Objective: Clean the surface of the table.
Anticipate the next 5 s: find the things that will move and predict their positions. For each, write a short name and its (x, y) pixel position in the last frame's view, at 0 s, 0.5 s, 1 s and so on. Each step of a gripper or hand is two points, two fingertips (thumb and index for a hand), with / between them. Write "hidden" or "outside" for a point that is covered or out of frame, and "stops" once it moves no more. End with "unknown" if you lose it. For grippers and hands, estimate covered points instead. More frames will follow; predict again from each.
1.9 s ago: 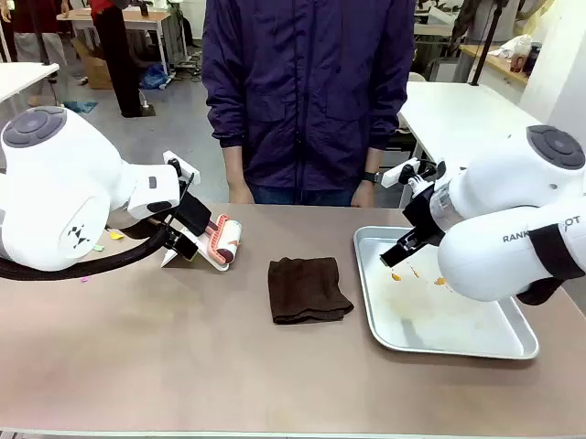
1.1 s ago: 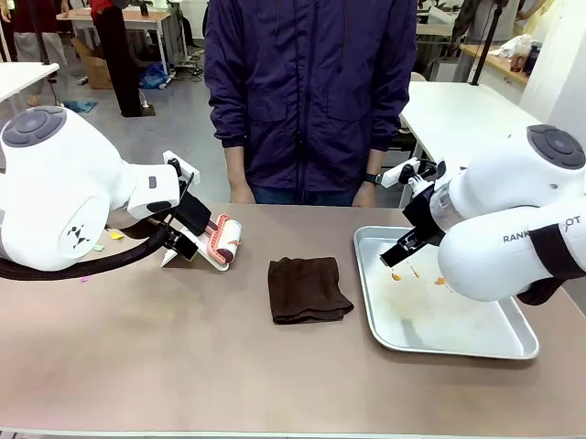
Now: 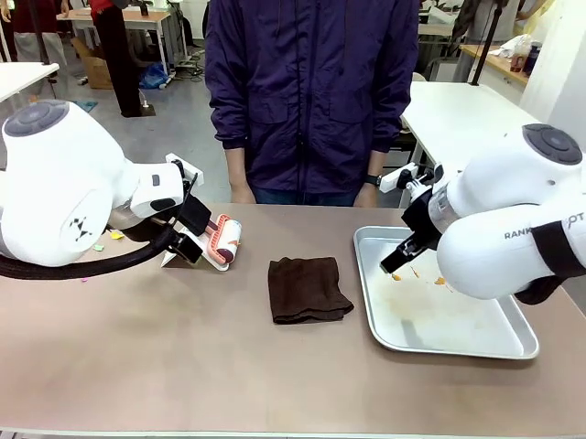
robot's left gripper: (195, 264)/(162, 245) (181, 260)/(142, 255) (83, 159)/(62, 184) outside outside outside outside (38, 130)/(8, 161) (120, 158)/(86, 176) (146, 181)/(112, 196) (152, 183)/(119, 198)
robot's right gripper: (413, 249)/(383, 269) (437, 280)/(403, 280) (512, 243)/(510, 202) outside outside outside outside (502, 196)/(485, 163) (396, 240)/(355, 236) (373, 263)/(333, 261) (371, 262)/(332, 259)

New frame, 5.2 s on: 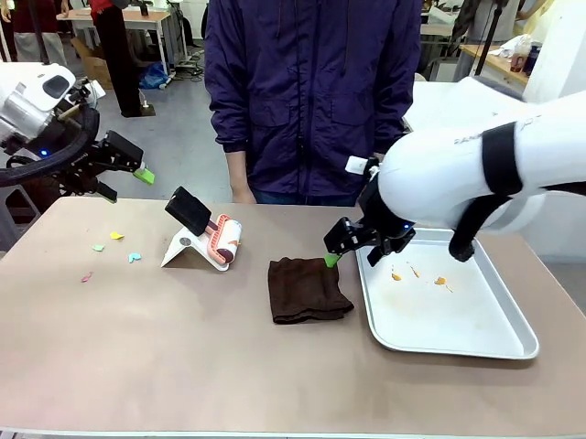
pink lint roller with black handle: (207, 227) (207, 227) (207, 227) (207, 227) (207, 227) (207, 227) (208, 226) (210, 223) (217, 211) (162, 208) (93, 208)
dark brown cloth: (307, 290) (307, 290) (307, 290) (307, 290) (307, 290) (307, 290) (307, 290) (307, 289) (304, 287) (356, 266) (423, 240)
robot's left gripper: (152, 183)/(119, 199) (169, 191)/(137, 207) (188, 190)/(159, 207) (200, 193)/(172, 210) (205, 199)/(177, 215) (197, 211)/(188, 216) (192, 213)/(191, 213) (194, 211)/(188, 214) (199, 204)/(192, 209) (190, 168)/(186, 174) (91, 143)/(91, 153)
robot's right gripper: (368, 263)/(328, 261) (342, 268)/(303, 267) (339, 276)/(299, 276) (341, 281)/(301, 280) (341, 281)/(301, 279) (330, 282)/(308, 280) (324, 279)/(306, 278) (317, 278)/(311, 277) (312, 275)/(307, 274) (299, 230)/(295, 227) (374, 210)/(373, 204)

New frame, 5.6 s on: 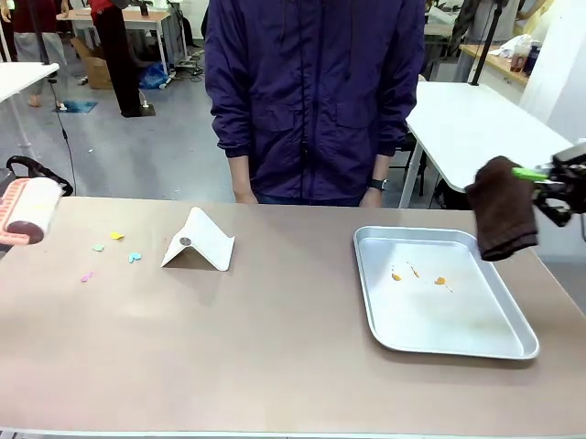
dark brown cloth: (503, 209) (543, 216) (548, 224) (546, 225) (546, 225) (546, 225) (546, 225) (512, 228) (471, 232) (480, 259) (478, 268)
hand on the right: (358, 216)/(365, 229) (357, 216)/(365, 229) (357, 216)/(364, 229) (361, 202)/(377, 218) (368, 180)/(397, 200) (378, 176)/(411, 202) (379, 174)/(410, 201) (378, 174)/(409, 201) (376, 175)/(407, 201) (373, 174)/(403, 199) (366, 175)/(396, 201)
robot's right gripper: (514, 183)/(518, 175) (557, 192)/(561, 185) (556, 203)/(560, 196) (556, 204)/(560, 197) (556, 204)/(560, 197) (556, 204)/(560, 197) (556, 204)/(560, 197) (543, 205)/(546, 199) (478, 214)/(476, 208) (481, 238)/(477, 235) (480, 257)/(474, 254)

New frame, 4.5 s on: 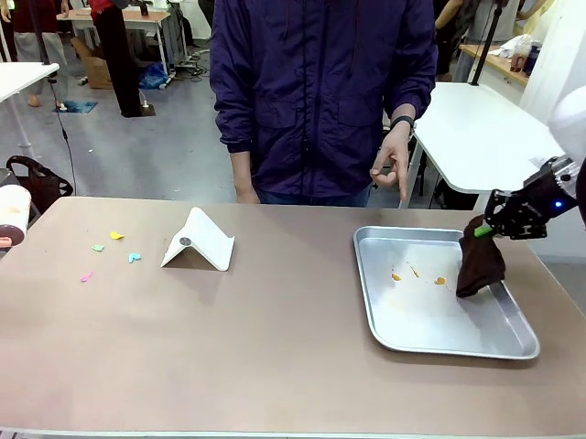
dark brown cloth: (480, 259) (478, 268) (470, 273) (445, 277) (420, 284) (407, 288) (422, 283) (442, 279) (449, 281) (437, 274) (430, 256)
hand on the left: (260, 210)/(253, 223) (254, 210)/(246, 224) (246, 210)/(238, 224) (234, 212)/(227, 226) (231, 219)/(224, 232) (226, 228)/(220, 241) (224, 225)/(219, 238) (237, 211)/(230, 225) (271, 210)/(263, 224) (268, 210)/(259, 224) (265, 210)/(257, 224)
hand on the right: (373, 174)/(403, 199) (366, 175)/(396, 201) (358, 177)/(389, 203) (343, 177)/(353, 183) (348, 209)/(353, 219) (353, 210)/(358, 221) (354, 211)/(361, 222) (360, 214)/(365, 226) (372, 214)/(378, 227) stops
robot's right gripper: (481, 238)/(477, 235) (480, 257)/(474, 254) (456, 263)/(451, 260) (430, 271)/(425, 269) (405, 280)/(400, 278) (389, 286)/(384, 285) (408, 274)/(403, 273) (439, 269)/(434, 267) (452, 271)/(447, 269) (437, 265)/(432, 262) (425, 236)/(422, 231)

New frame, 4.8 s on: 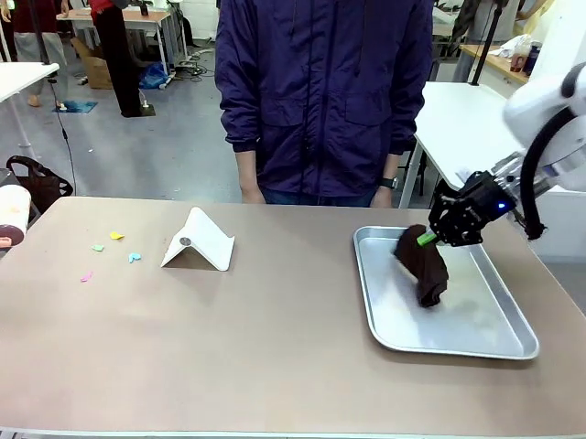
pink lint roller with black handle: (2, 215) (2, 215) (2, 215) (2, 215) (2, 215) (2, 215) (2, 215) (2, 215) (1, 220) (13, 244) (28, 261)
dark brown cloth: (423, 263) (441, 246) (492, 238) (532, 232) stops
robot's right gripper: (424, 249)/(420, 246) (447, 226)/(446, 220) (507, 208)/(508, 202) (544, 216)/(545, 209) stops

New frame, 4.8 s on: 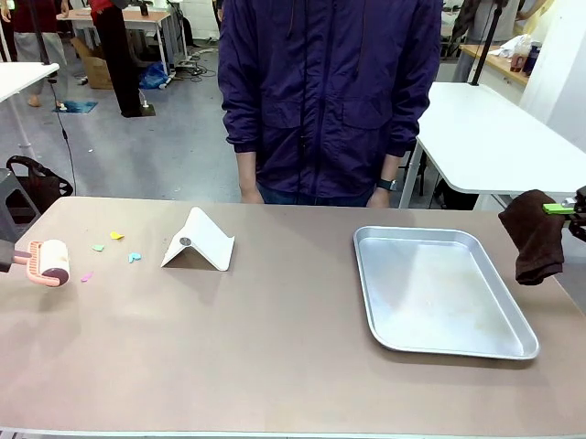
pink lint roller with black handle: (23, 260) (35, 264) (49, 266) (70, 262) (92, 257) (92, 250) (60, 238) (29, 226) (13, 225) (8, 231) (2, 237)
pink paper scrap: (86, 277) hidden hidden hidden hidden hidden hidden (58, 211) (46, 215) (27, 220) (8, 226)
robot's left gripper: outside outside (10, 261)/(4, 270) (36, 256)/(30, 264) (74, 249)/(67, 256) (83, 246)/(76, 253) (70, 237)/(64, 244) (2, 208)/outside outside outside outside

